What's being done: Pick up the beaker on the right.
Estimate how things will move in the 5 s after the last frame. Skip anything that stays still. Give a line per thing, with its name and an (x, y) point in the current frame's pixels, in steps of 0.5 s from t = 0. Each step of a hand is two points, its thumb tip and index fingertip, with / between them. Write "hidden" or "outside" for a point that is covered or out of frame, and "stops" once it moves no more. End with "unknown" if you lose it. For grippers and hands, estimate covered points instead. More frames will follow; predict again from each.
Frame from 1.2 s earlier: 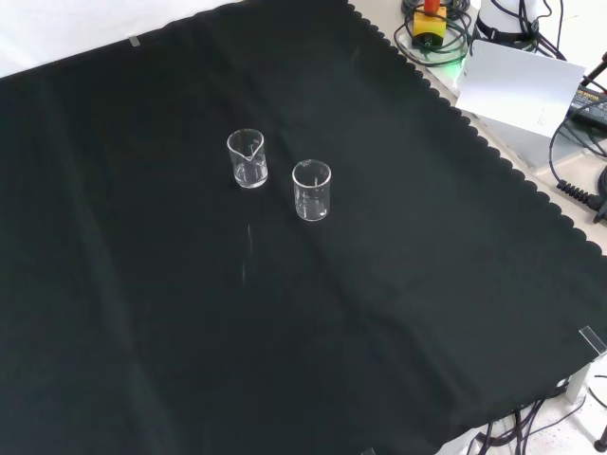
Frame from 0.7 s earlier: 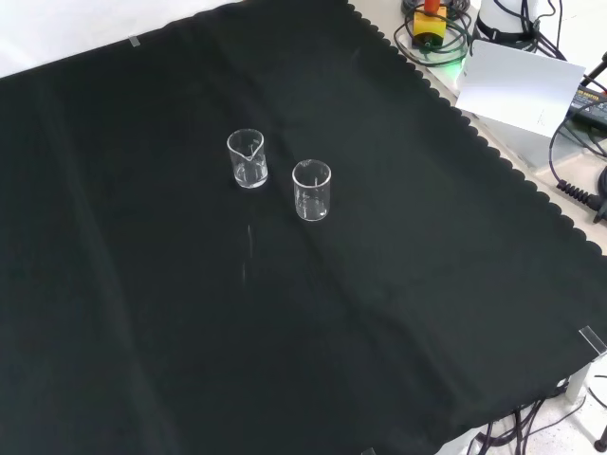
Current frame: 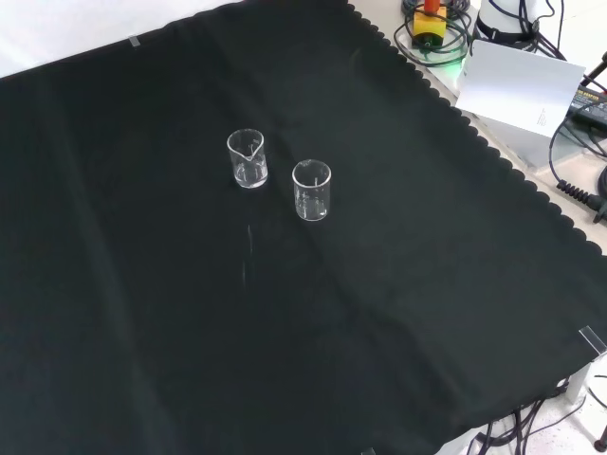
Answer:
white and black robot hand: outside outside (268, 12)/(213, 5) (270, 51)/(207, 45) (256, 28)/(192, 12) (266, 86)/(198, 87) (277, 108)/(206, 111) (271, 108)/(197, 107) (272, 123)/(200, 125) (273, 130)/(203, 136) (273, 138)/(207, 149)

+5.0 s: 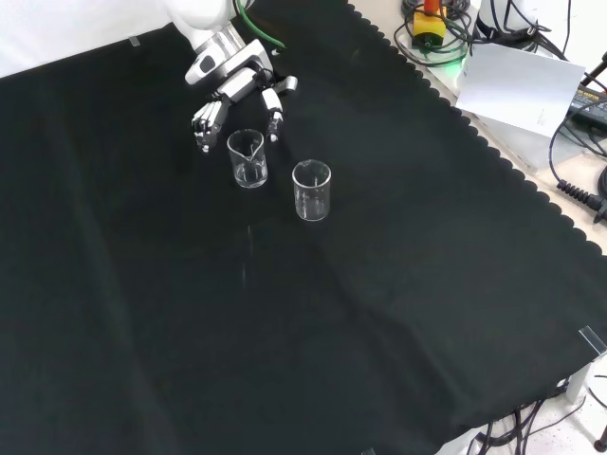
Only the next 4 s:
clear glass beaker: (248, 158) (248, 158) (248, 158) (248, 158) (247, 159) (246, 159) (245, 154) (245, 138) (244, 109)
white and black robot hand: (273, 138)/(207, 149) (274, 143)/(210, 155) (276, 148)/(212, 161) (277, 153)/(215, 167) (274, 156)/(214, 168) (270, 159)/(214, 168) (269, 155)/(220, 162) (271, 141)/(222, 145) (271, 117)/(217, 114)

